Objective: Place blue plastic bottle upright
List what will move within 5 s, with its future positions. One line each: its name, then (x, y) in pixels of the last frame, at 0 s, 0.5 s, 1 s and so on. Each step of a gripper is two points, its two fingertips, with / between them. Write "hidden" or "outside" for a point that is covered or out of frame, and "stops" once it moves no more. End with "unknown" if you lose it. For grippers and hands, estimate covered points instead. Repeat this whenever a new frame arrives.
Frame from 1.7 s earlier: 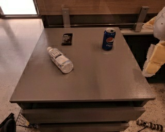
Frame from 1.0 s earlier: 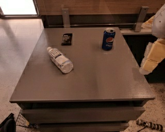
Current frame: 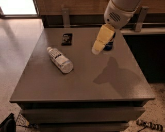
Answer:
robot gripper with yellow fingers: (95, 52)/(119, 24) (85, 50)/(110, 25) (76, 48)/(102, 25) (66, 46)/(94, 26) (56, 45)/(88, 31) (48, 46)/(83, 36) (46, 52)/(81, 41) (45, 59)/(79, 47) (49, 64)/(79, 51) (48, 63)/(79, 51) (46, 62)/(78, 50)

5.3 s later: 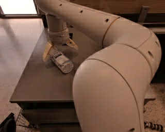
clear plastic bottle: (60, 60) (60, 60) (63, 59) (62, 59) (62, 56) (62, 50) (61, 43) (61, 40) (60, 40) (59, 40) (57, 41)
robot gripper with yellow fingers: (44, 61)/(78, 49) (51, 63)/(73, 54) (56, 63)/(69, 55) (56, 63)/(69, 55) (56, 60)/(69, 52) (56, 55)/(69, 47) (56, 48)/(69, 41) (55, 45)/(65, 38) (54, 45)/(62, 38) (53, 46)/(59, 38) (52, 48)/(57, 40)

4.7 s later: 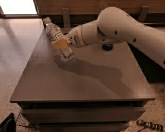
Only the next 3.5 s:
clear plastic bottle: (58, 40) (57, 42) (55, 44) (54, 46) (54, 47) (56, 48) stops
robot gripper with yellow fingers: (52, 46)/(58, 38) (52, 49)/(56, 41) (51, 52)/(55, 43) (50, 55)/(54, 44) (51, 56)/(54, 46) (51, 57)/(55, 47) stops

